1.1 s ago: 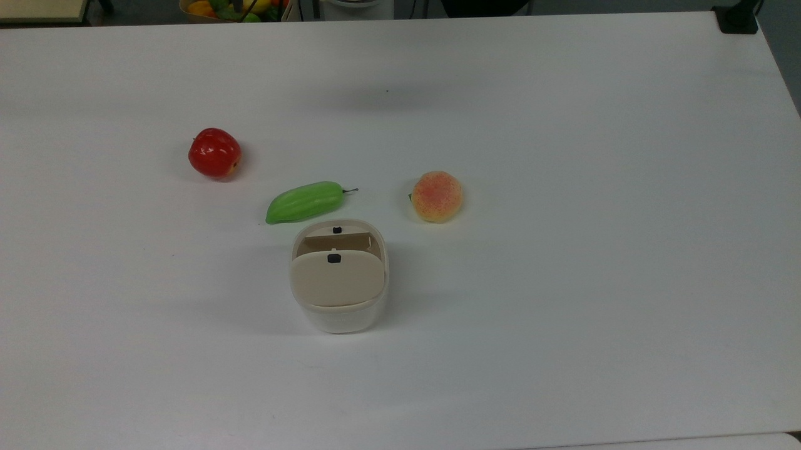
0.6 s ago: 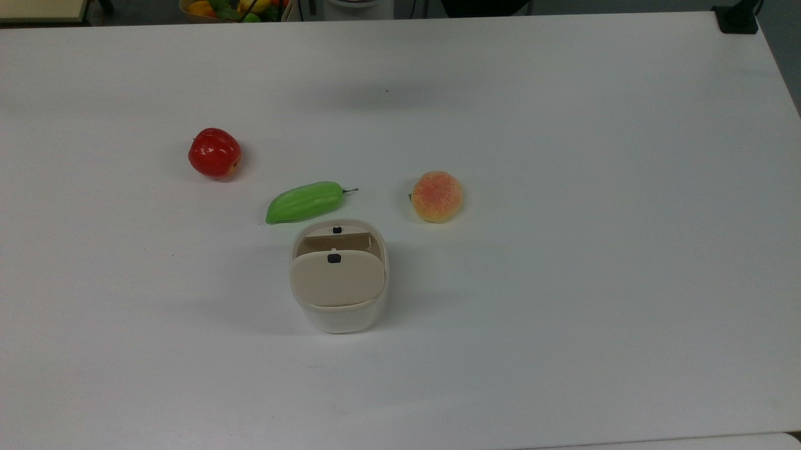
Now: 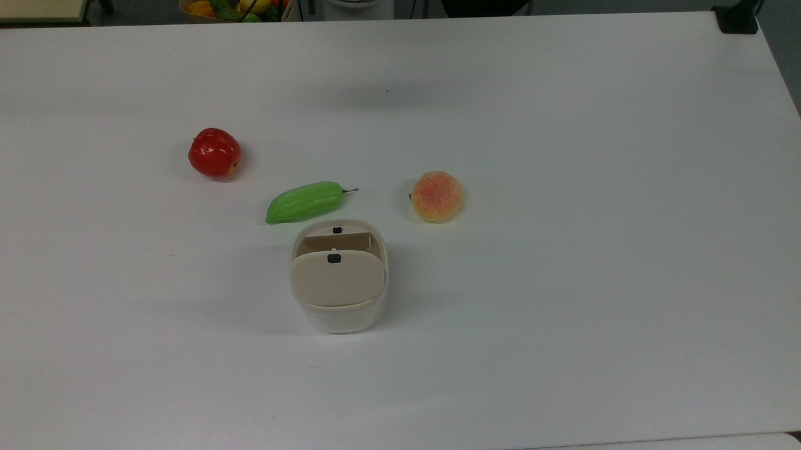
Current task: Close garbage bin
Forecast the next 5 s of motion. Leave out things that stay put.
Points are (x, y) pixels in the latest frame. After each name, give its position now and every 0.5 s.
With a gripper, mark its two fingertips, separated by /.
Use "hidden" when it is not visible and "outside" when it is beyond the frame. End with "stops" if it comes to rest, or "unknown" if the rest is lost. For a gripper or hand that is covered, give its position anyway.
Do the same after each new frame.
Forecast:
cream garbage bin lid: (338, 279) (338, 279) (338, 279) (338, 279) (338, 279) (338, 279) (338, 279) (338, 279) (338, 275) (338, 263) (338, 261)
gripper: (239, 7)/(310, 12) (241, 8)/(309, 13) (270, 15)/(285, 16) (280, 25)/(281, 25) (279, 105)/(280, 105) (286, 204)/(287, 204) (299, 263)/(300, 263) (319, 273)/(320, 273) (324, 259)/(325, 259) (330, 240)/(330, 240) (330, 234)/(331, 234)

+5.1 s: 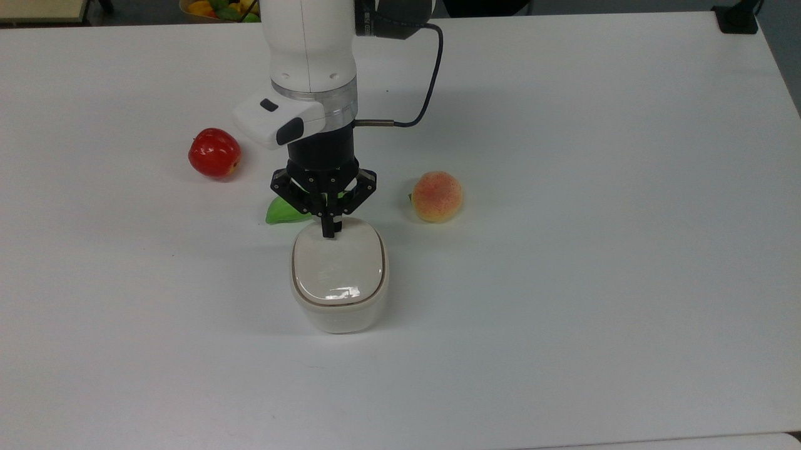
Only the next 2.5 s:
gripper: (330, 234)/(331, 234) (333, 239)/(333, 239) (333, 239)/(333, 239) (331, 200)/(332, 200) (318, 87)/(319, 87) (307, 27)/(309, 28)

